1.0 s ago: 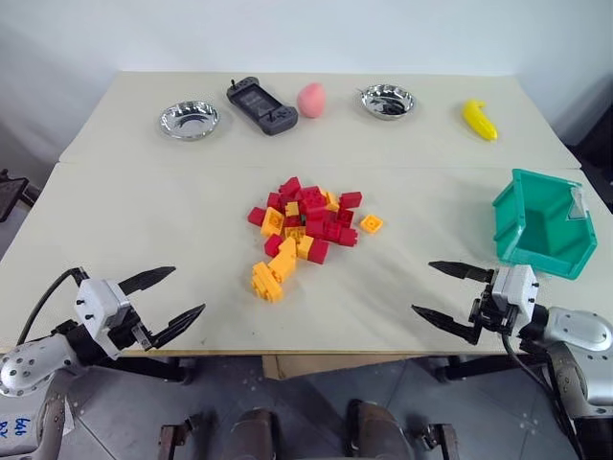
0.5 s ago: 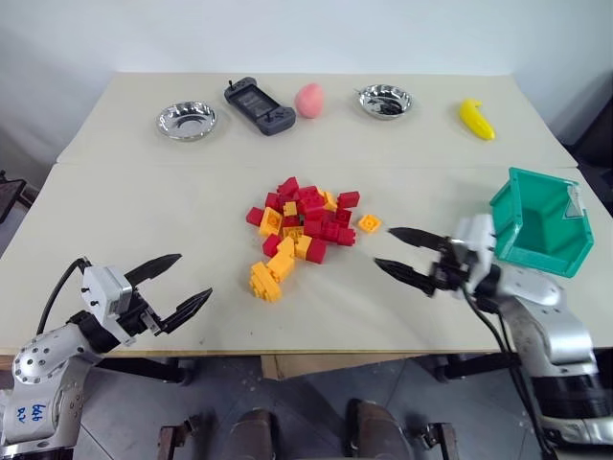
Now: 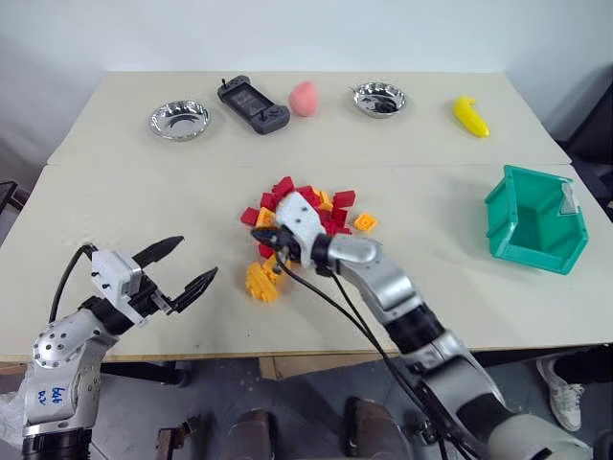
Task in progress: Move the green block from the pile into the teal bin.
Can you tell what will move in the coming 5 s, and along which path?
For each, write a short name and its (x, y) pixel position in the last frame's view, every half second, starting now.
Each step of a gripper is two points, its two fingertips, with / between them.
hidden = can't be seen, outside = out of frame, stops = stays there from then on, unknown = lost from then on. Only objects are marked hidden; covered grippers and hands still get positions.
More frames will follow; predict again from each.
green block: hidden (303, 204) (265, 216) (272, 218) (269, 218) (271, 217) (266, 216) (267, 214) (282, 183) (430, 179) (550, 201)
pile of red and yellow blocks: (296, 229) (297, 222) (285, 224) (292, 223) (290, 223) (291, 223) (286, 223) (284, 223) (287, 223) (294, 224) (302, 224)
left gripper: (184, 237)/(218, 267) (186, 227)/(221, 256) (193, 225)/(227, 252) (196, 226)/(230, 253) (188, 233)/(218, 261) (197, 240)/(226, 270) (196, 241)/(226, 271) (196, 237)/(226, 267) (202, 236)/(232, 266) (265, 217)/(291, 255) (326, 209)/(347, 249)
right gripper: (252, 230)/(251, 234) (309, 203)/(306, 211) (280, 215)/(279, 221) (351, 202)/(346, 209) (437, 230)/(411, 260) (300, 199)/(284, 228) (254, 203)/(252, 228) (259, 205)/(256, 223) (284, 176)/(272, 191) (439, 177)/(414, 188) (576, 191)/(542, 195)

